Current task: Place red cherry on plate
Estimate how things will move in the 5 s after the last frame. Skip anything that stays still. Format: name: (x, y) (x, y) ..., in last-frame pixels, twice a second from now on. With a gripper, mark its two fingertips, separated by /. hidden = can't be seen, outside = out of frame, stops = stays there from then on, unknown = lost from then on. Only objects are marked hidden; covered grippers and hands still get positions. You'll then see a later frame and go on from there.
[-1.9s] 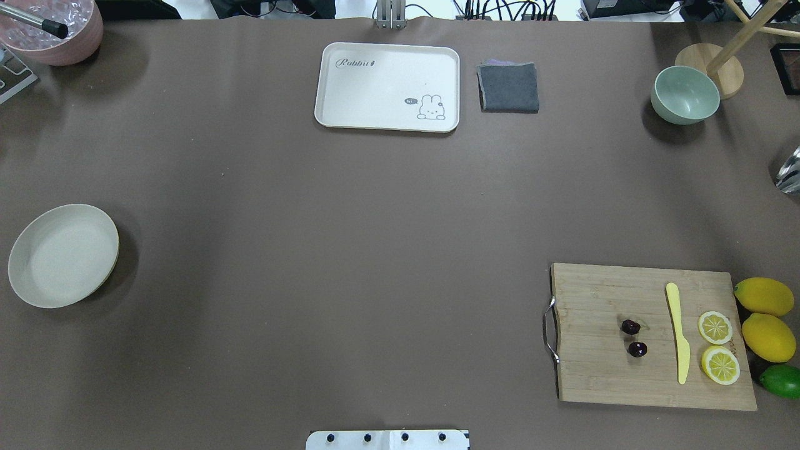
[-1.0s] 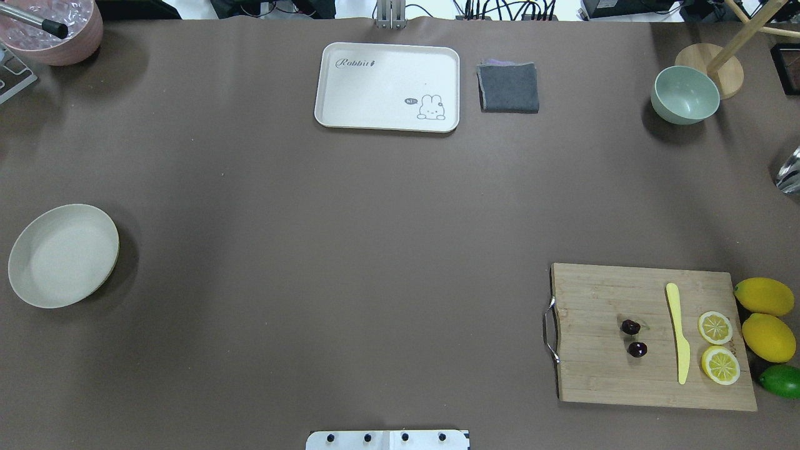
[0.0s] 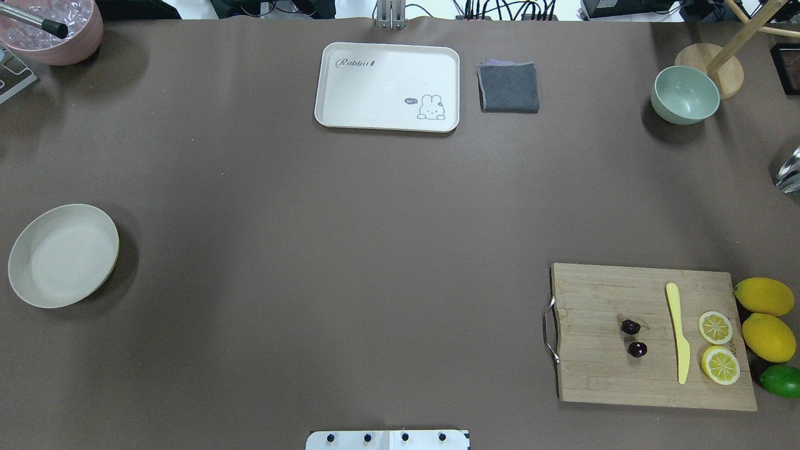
round cream plate: (64, 256) (64, 256) (64, 256) (64, 256) (64, 256) (64, 256) (67, 253) (69, 251) (82, 231) (86, 199) (184, 169)
robot's left gripper: outside outside outside outside/(12, 262) outside/(20, 259) outside/(27, 258) (12, 258)/(35, 260) (26, 260)/(27, 260) (35, 248)/(37, 248) (57, 197)/(58, 197) (192, 205)/(193, 204)

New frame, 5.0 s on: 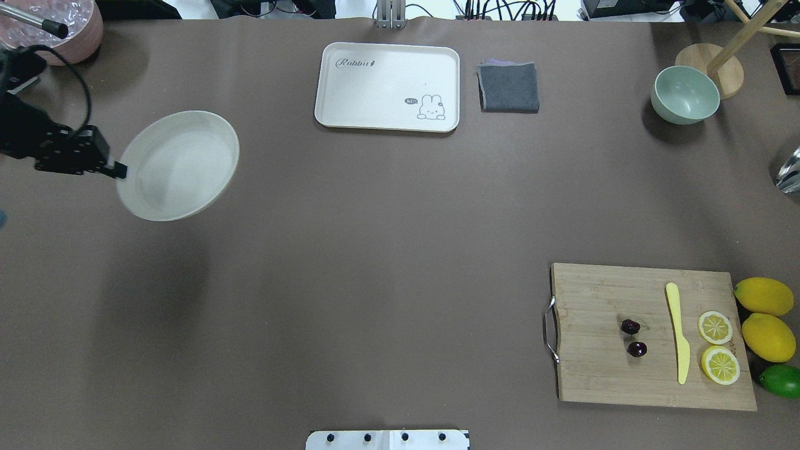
round cream plate: (178, 166) (346, 244) (395, 268) (398, 271) stops
robot's left gripper: (187, 203)/(188, 203) (302, 267)/(303, 267) (348, 292)/(349, 291) (339, 294)/(360, 288) (274, 246)/(319, 233) (130, 179)/(180, 174) outside/(22, 172) outside outside stops
robot's right gripper: outside outside outside outside outside outside outside outside (766, 164)/outside (698, 221)/(733, 216) (651, 261)/(691, 255)

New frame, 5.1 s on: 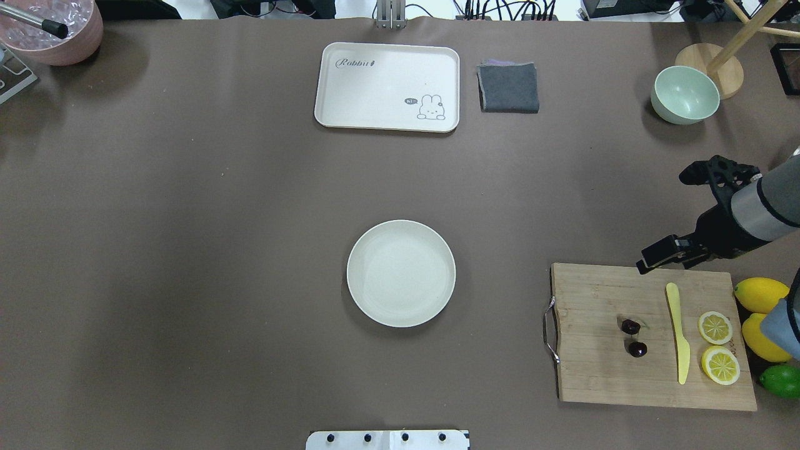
pair of dark red cherries: (635, 337) (635, 337) (635, 338) (634, 338) (634, 339) (621, 327) (583, 294) (519, 261) (457, 243) (431, 247) (420, 257)
robot's right gripper: (641, 268)/(682, 263) (618, 288)/(660, 287) (611, 307)/(655, 309) (609, 318)/(650, 318) (613, 321)/(636, 320) (618, 315)/(628, 315) (579, 274)/(591, 275) (507, 234)/(518, 236) (445, 220)/(455, 221) (421, 225)/(431, 226) (412, 239)/(425, 241)

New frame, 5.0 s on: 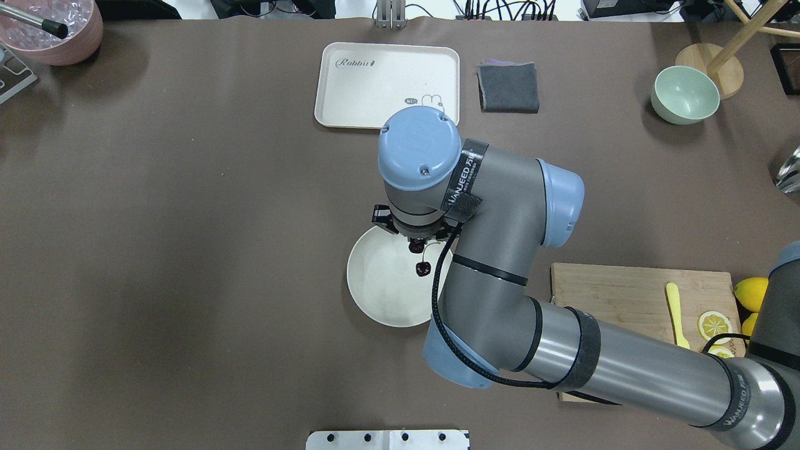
robot's right gripper: (413, 239)/(424, 241) (400, 236)/(443, 242) (479, 205)/(534, 207) (604, 165)/(660, 158) (721, 170)/(780, 160) outside outside outside outside outside outside

